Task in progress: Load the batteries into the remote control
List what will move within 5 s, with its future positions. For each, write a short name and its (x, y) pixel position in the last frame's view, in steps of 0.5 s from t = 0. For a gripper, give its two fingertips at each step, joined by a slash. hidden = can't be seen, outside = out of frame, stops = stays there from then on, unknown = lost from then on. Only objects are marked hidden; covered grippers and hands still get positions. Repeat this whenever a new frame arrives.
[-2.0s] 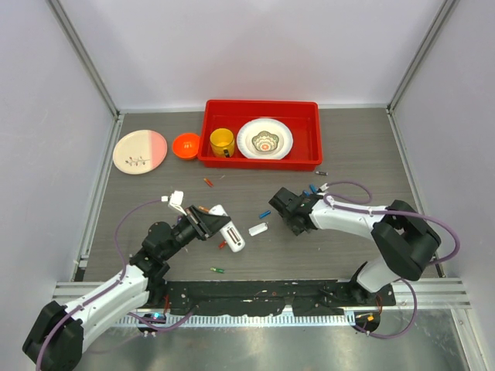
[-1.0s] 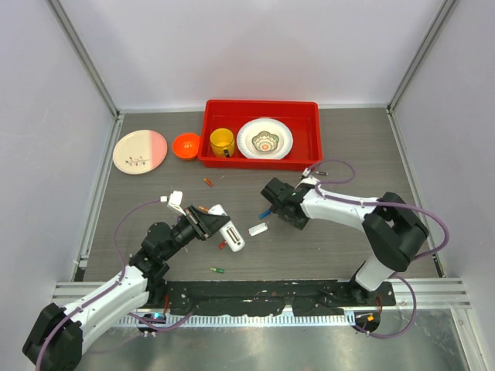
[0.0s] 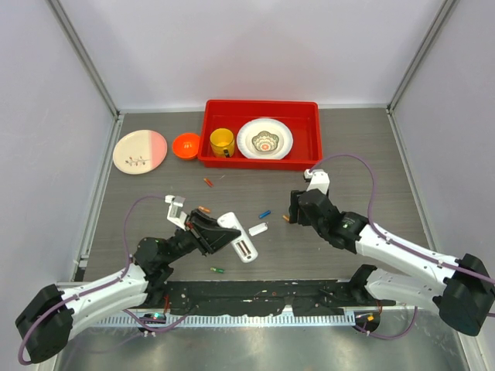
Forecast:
white remote control: (238, 237) (237, 237) (234, 239) (232, 240) (233, 242) (233, 242) (234, 242) (241, 236) (250, 228) (256, 226) (256, 226)
orange battery: (288, 220) hidden hidden hidden hidden hidden hidden (275, 209) (272, 228) (265, 236) (261, 234)
robot's left gripper: (240, 226)/(239, 230) (238, 222)/(240, 223) (235, 227)/(237, 228) (233, 230)/(235, 230) (234, 231)/(236, 232) (234, 232)/(237, 232) (235, 232)/(237, 232) (241, 229)/(243, 229) (250, 213)/(251, 212) (258, 216)/(259, 215) (259, 216)/(260, 215)
robot's right gripper: (291, 209)/(309, 208) (290, 213)/(306, 210) (285, 220)/(299, 216) (286, 220)/(297, 217) (286, 221)/(291, 220) (285, 222)/(292, 220) (287, 222)/(290, 222) (283, 223)/(284, 223) (276, 237)/(277, 237) (268, 242)/(269, 241) (265, 242)/(266, 241)

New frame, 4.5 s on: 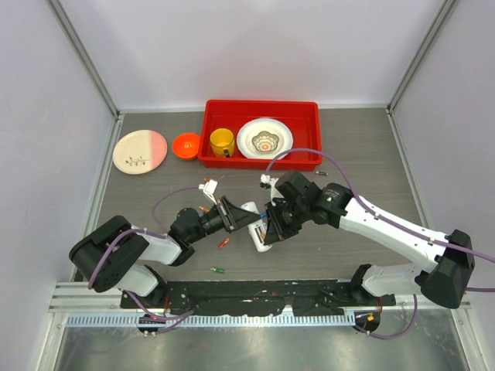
orange battery: (265, 236) (261, 234) stops
robot's right gripper: (268, 242)/(269, 241) (264, 241)/(265, 241) (260, 237)/(261, 237) (257, 232)/(258, 232) (256, 232)/(258, 232) (255, 232)/(259, 231) (253, 229)/(259, 227) (254, 226)/(261, 224) (263, 219)/(271, 216) (264, 230)/(277, 219) (263, 237)/(273, 224)

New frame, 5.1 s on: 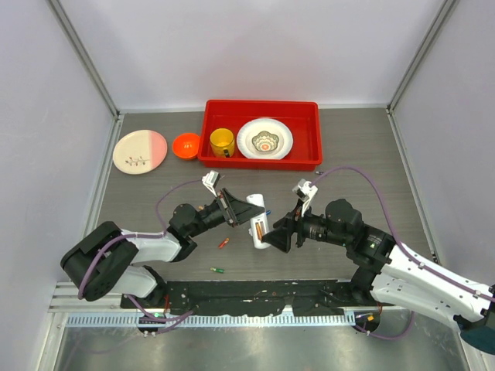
robot's right gripper: (263, 237)/(273, 225) (261, 238)/(271, 226) (260, 237)/(269, 226) (259, 237)/(266, 228) (258, 240)/(267, 229) (258, 242)/(268, 230) (260, 230)/(273, 219) (262, 219)/(278, 212) (263, 217)/(278, 211) (259, 220)/(273, 215) (258, 222)/(272, 217)

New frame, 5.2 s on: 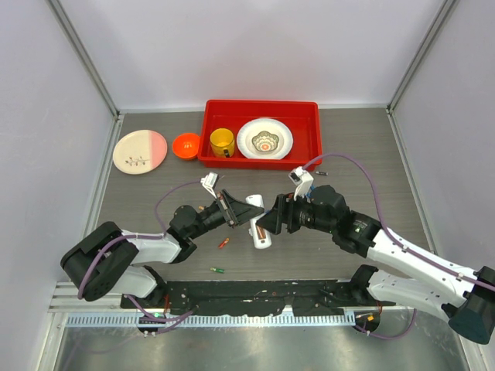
robot's right gripper: (258, 222)/(272, 217) (256, 223)/(270, 218) (257, 223)/(271, 218) (259, 224)/(274, 216) (266, 238)/(277, 226) (263, 239)/(273, 228) (262, 236)/(273, 226) (261, 237)/(271, 227) (266, 237)/(275, 223) stops

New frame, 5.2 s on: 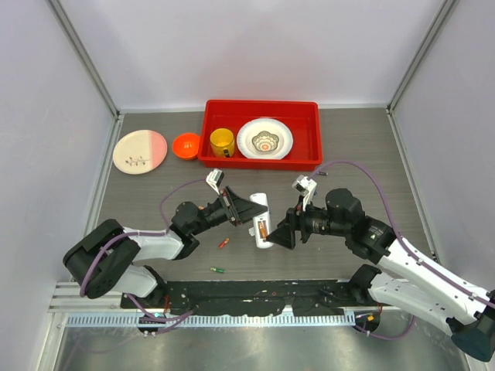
robot's right gripper: (268, 236)/(278, 224) (266, 236)/(277, 224) (266, 244)/(274, 231) (264, 243)/(273, 230) (262, 241)/(272, 229) (263, 244)/(272, 231) (262, 227)/(270, 219) (260, 231)/(267, 225) (261, 235)/(268, 229) stops

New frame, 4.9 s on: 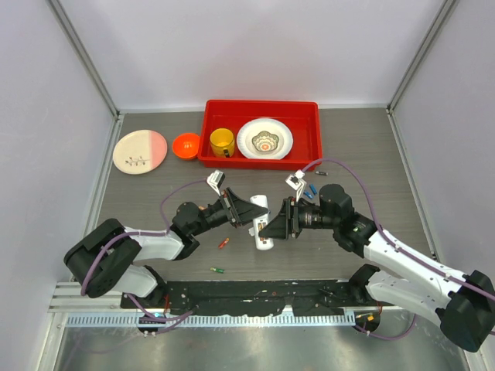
white remote control: (261, 223) (262, 223) (262, 223) (259, 222) (251, 220) (235, 224) (231, 228) (232, 232) stops
orange battery: (261, 232) (261, 233) (261, 232) (259, 231) (251, 229) (236, 234) (232, 238) (233, 242) stops
robot's left gripper: (267, 211)/(267, 209) (268, 212)/(268, 211) (268, 211)/(268, 210) (271, 215)/(272, 214) (257, 207)/(257, 205) (238, 211)/(239, 211) (235, 218)/(236, 218) stops
robot's right gripper: (260, 232)/(264, 229) (259, 231)/(263, 230) (259, 229)/(262, 229) (258, 230)/(267, 227) (284, 204)/(303, 203) (281, 214)/(304, 212) (256, 213)/(277, 205) (258, 219)/(277, 209) (260, 216)/(275, 209) (265, 216)/(276, 210) (271, 212)/(283, 207)

